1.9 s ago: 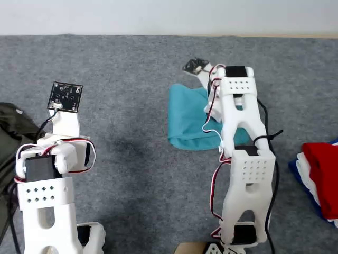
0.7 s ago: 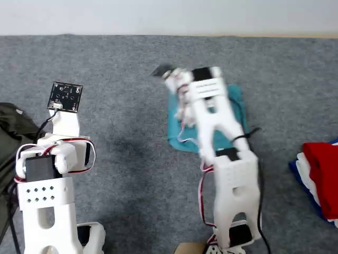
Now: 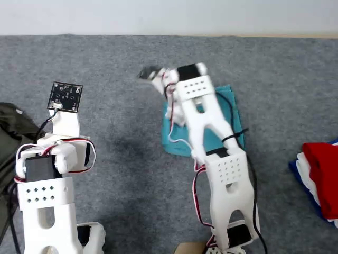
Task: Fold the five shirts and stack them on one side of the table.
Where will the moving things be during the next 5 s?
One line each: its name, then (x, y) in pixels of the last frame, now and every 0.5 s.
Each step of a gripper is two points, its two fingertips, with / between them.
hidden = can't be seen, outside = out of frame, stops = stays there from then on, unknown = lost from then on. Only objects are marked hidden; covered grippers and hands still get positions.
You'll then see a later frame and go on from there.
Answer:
left gripper: (69, 141)/(76, 141) (69, 141)/(76, 141) (69, 141)/(76, 141) (69, 141)/(76, 142) (69, 142)/(76, 143) (69, 142)/(76, 143) (67, 143)/(74, 143) (61, 143)/(68, 143) (54, 145)/(61, 145) (47, 147)/(53, 147) (41, 150)/(48, 149)
right gripper: (183, 115)/(187, 110) (206, 103)/(210, 99) (215, 93)/(220, 90) (190, 89)/(194, 85) (168, 97)/(171, 92) (177, 88)/(182, 83) (197, 92)/(202, 88) (193, 91)/(198, 87) (187, 104)/(192, 101) (181, 122)/(186, 118) (178, 132)/(183, 129)

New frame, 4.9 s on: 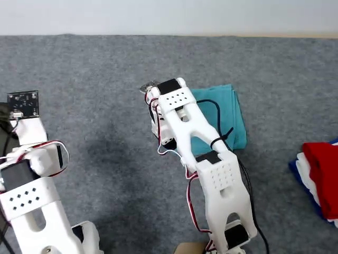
right gripper: (175, 135)/(181, 132) (189, 120)/(194, 118) (203, 111)/(209, 110) (219, 121)/(225, 121) (228, 116)/(234, 116) (231, 122)/(240, 122) (233, 136)/(246, 136) (230, 142)/(244, 141) (233, 136)/(248, 136) (241, 126)/(255, 127) (238, 129)/(252, 130)

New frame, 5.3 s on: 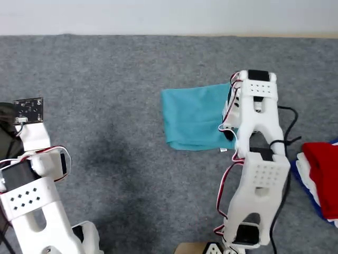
left gripper: (44, 155)/(51, 153) (44, 155)/(51, 153) (44, 155)/(51, 153) (44, 155)/(51, 153) (44, 155)/(51, 153) (44, 155)/(51, 153) (44, 155)/(51, 153) (45, 154)/(52, 153) (55, 151)/(62, 151) stops
right gripper: (229, 136)/(243, 135) (231, 138)/(246, 137) (238, 134)/(252, 133) (242, 137)/(256, 136) (238, 146)/(253, 144) (235, 150)/(251, 149) (235, 149)/(250, 147) (230, 147)/(246, 144) (228, 147)/(242, 144) (237, 138)/(248, 137) (245, 133)/(253, 134)

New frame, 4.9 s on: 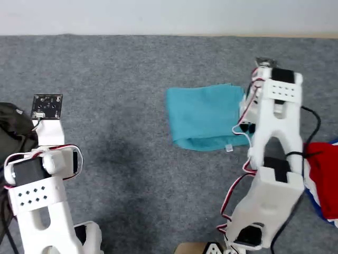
left gripper: (55, 151)/(62, 151) (55, 151)/(62, 151) (55, 151)/(62, 151) (55, 151)/(62, 151) (55, 151)/(62, 151) (55, 151)/(62, 151) (55, 151)/(62, 151) (55, 151)/(62, 151) (53, 148)/(60, 148) (51, 144)/(58, 144) (53, 144)/(59, 144)
right gripper: (244, 130)/(252, 131) (249, 142)/(256, 142) (242, 127)/(251, 127) (236, 107)/(245, 106) (231, 103)/(240, 102) (224, 104)/(233, 103) (218, 114)/(226, 111) (212, 123)/(220, 120) (221, 124)/(229, 122) (235, 123)/(243, 123) (235, 125)/(243, 125)

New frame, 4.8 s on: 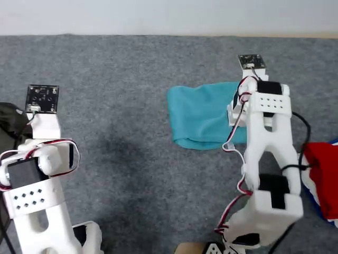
teal folded shirt: (210, 115) (210, 115) (210, 115) (212, 111) stops
left gripper: (51, 143)/(58, 143) (55, 146)/(62, 147) (55, 141)/(62, 141) (55, 141)/(62, 141) (57, 143)/(64, 144) (58, 144)/(64, 144) (58, 144)/(64, 144) (59, 147)/(66, 147) (59, 147)/(66, 148) stops
right gripper: (237, 122)/(245, 122) (232, 129)/(240, 128) (229, 129)/(237, 128) (238, 112)/(246, 110) (242, 111)/(249, 108) (232, 124)/(239, 120) (198, 117)/(204, 112) (183, 123)/(190, 117) (196, 122)/(201, 115) (187, 122)/(194, 115) (174, 129)/(185, 123)

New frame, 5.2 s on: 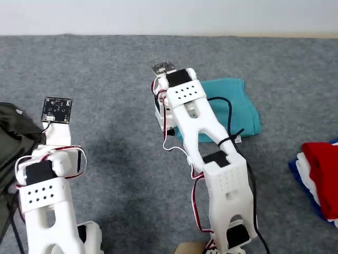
teal folded shirt: (213, 110) (213, 112) (208, 116) (201, 126) (191, 149) (187, 159) stops
left gripper: (60, 149)/(67, 150) (60, 149)/(67, 150) (60, 149)/(67, 150) (60, 149)/(67, 150) (60, 149)/(67, 150) (60, 149)/(67, 150) (61, 150)/(67, 150) (61, 152)/(68, 152) (56, 154)/(63, 154) (46, 156)/(53, 156) (48, 159)/(55, 159)
right gripper: (172, 133)/(185, 128) (173, 137)/(186, 132) (177, 142)/(183, 139) (183, 157)/(187, 152) (187, 180)/(191, 176) (188, 196)/(192, 191) (183, 195)/(189, 188) (188, 178)/(195, 172) (193, 162)/(201, 161) (189, 160)/(196, 162) (183, 158)/(190, 160)

